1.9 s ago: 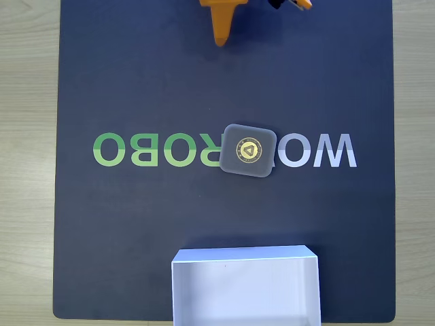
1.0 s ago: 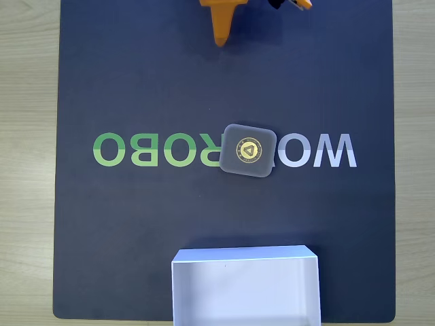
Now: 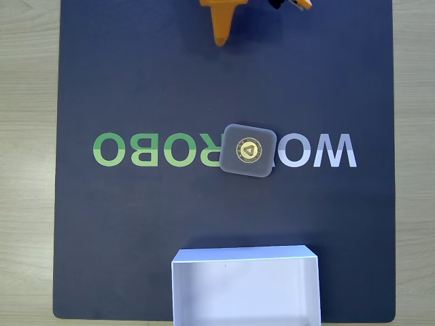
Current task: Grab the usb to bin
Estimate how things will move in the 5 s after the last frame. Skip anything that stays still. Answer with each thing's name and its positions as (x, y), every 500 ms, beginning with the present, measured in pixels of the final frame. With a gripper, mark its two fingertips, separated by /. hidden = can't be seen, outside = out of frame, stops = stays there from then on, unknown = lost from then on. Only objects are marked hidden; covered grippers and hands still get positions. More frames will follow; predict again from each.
grey square case with gold emblem: (248, 151) (248, 151) (248, 151) (248, 151) (248, 151) (248, 151) (248, 151) (248, 151) (250, 143) (218, 200) (186, 257)
gripper: (219, 53)/(219, 53) (219, 53)/(219, 53) (219, 53)/(219, 53) (219, 63)/(220, 62) (230, 108)/(231, 108) (246, 130)/(290, 126) (248, 126)/(309, 119) (251, 133)/(307, 125) (253, 134)/(285, 130) (221, 151)/(269, 150) (192, 237)/(243, 240)

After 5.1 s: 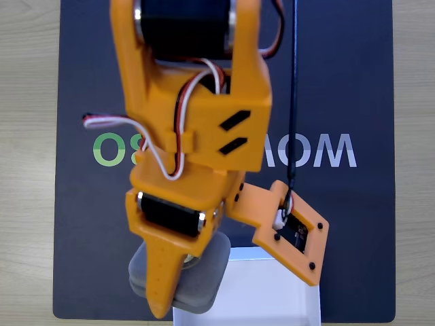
grey square case with gold emblem: (180, 268) (250, 311) (261, 317) (259, 313) (257, 303) (256, 294) stops
gripper: (194, 256)/(244, 258) (259, 301)/(302, 290) (262, 323)/(302, 307) (258, 307)/(297, 291) (256, 285)/(313, 260) (260, 279)/(317, 256) (221, 97)/(224, 96) (220, 51)/(222, 50) stops

